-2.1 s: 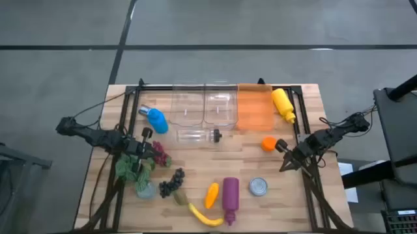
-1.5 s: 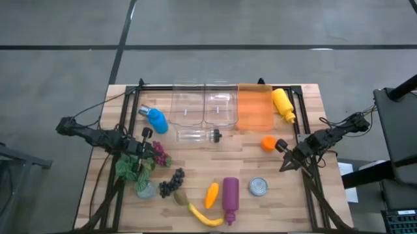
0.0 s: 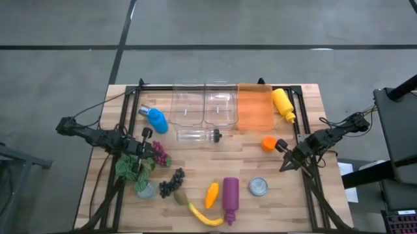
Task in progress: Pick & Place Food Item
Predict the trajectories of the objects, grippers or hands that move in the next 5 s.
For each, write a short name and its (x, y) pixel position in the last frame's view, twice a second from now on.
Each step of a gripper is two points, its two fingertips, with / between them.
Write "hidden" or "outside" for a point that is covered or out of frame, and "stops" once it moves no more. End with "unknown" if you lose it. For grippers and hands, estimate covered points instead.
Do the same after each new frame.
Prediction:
robot's right gripper: (280, 171)/(280, 171) (280, 171)/(280, 171) (279, 167)/(279, 167) (277, 161)/(277, 161) (278, 149)/(278, 149) (275, 134)/(275, 134) (275, 129)/(275, 129) (273, 127)/(273, 127) (273, 128)/(273, 128) (273, 128)/(273, 128) (269, 134)/(269, 134)

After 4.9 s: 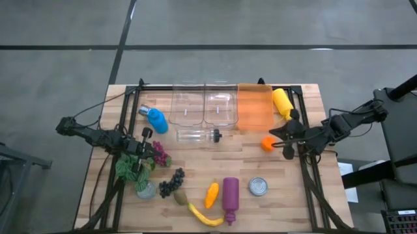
robot's right gripper: (269, 132)/(269, 132) (277, 134)/(277, 134) (291, 127)/(291, 127) (287, 129)/(287, 129) (284, 119)/(286, 118) (280, 119)/(286, 115) (279, 127)/(282, 120) (278, 131)/(279, 124) stops

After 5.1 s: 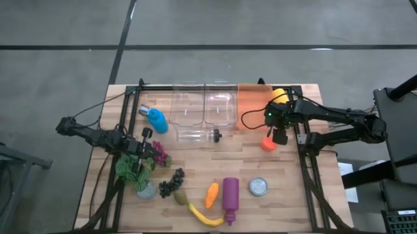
robot's right gripper: (275, 132)/(276, 124) (276, 127)/(282, 122) (278, 127)/(286, 128) (276, 128)/(283, 130) (277, 127)/(285, 130) (277, 127)/(284, 130) (276, 125)/(283, 128) stops

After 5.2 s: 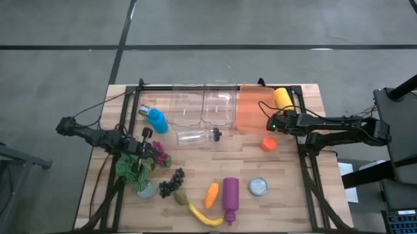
yellow squeeze bottle: (285, 104) (285, 105) (287, 105) (287, 105) (287, 107) (283, 103) (277, 100) (268, 103) (266, 105) (268, 116) (268, 118)
robot's right gripper: (282, 126)/(282, 126) (285, 121)/(286, 121) (288, 114)/(288, 114) (291, 106)/(291, 106) (294, 96)/(294, 96) (291, 87)/(291, 87) (281, 89)/(281, 89) (274, 95)/(274, 95) (271, 102)/(271, 102) (275, 109)/(275, 108) (278, 114)/(278, 114)

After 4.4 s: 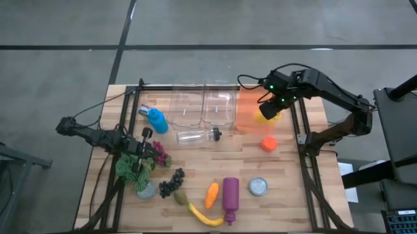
yellow squeeze bottle: (268, 116) (268, 118) (268, 119) (267, 120) (266, 120) (264, 118) (265, 115) (261, 111) (253, 106) (250, 98) (249, 94)
robot's right gripper: (273, 108)/(274, 108) (278, 114)/(278, 113) (277, 115)/(277, 114) (276, 115)/(276, 115) (275, 115)/(275, 114) (272, 113)/(273, 113) (271, 108)/(271, 108) (266, 105)/(266, 105) (259, 100)/(259, 100) (251, 90)/(251, 90) (249, 90)/(249, 90)

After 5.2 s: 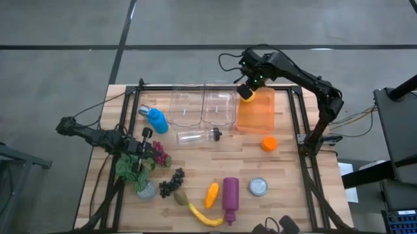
robot's right gripper: (251, 88)/(251, 87) (252, 84)/(252, 84) (249, 84)/(249, 84) (248, 88)/(248, 88) (247, 89)/(247, 89) (247, 89)/(247, 89) (247, 89)/(247, 89) (245, 91)/(249, 88) (244, 92)/(249, 87) (246, 92)/(250, 86) (249, 113)/(253, 106)

